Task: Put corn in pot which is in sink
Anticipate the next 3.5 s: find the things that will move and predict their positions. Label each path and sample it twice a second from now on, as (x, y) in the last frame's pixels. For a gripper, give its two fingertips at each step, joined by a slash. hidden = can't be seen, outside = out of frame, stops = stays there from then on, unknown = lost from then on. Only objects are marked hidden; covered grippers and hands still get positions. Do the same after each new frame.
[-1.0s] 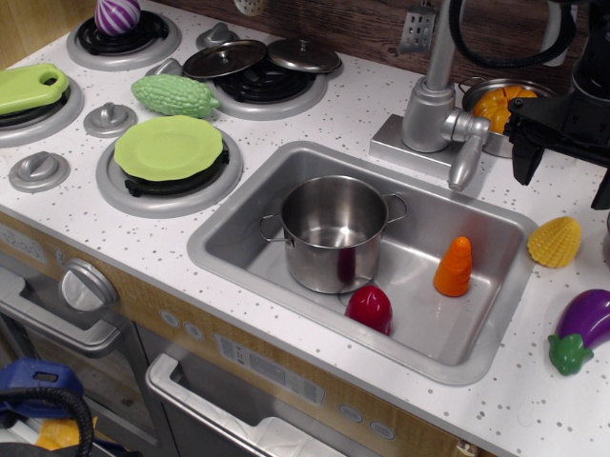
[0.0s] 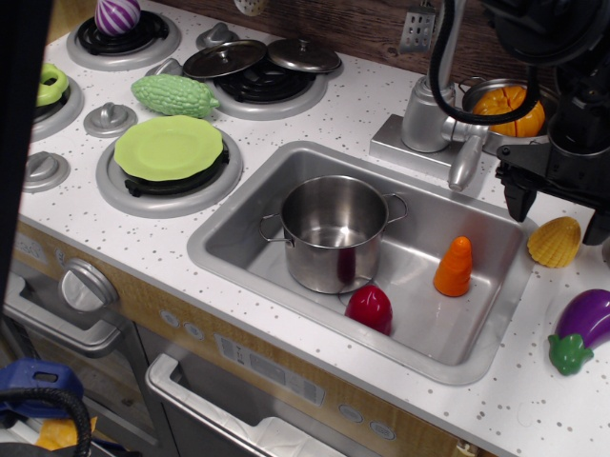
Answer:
yellow toy corn: (555, 242) (554, 241) (553, 240) (549, 235) (528, 216) (481, 186) (400, 188) (334, 184)
black robot gripper: (518, 221)/(591, 245) (522, 225)/(587, 245) (528, 234)/(581, 248) (527, 229)/(577, 242) (508, 208)/(557, 221) (462, 174)/(507, 193) (383, 174)/(420, 194) (318, 170)/(350, 189)

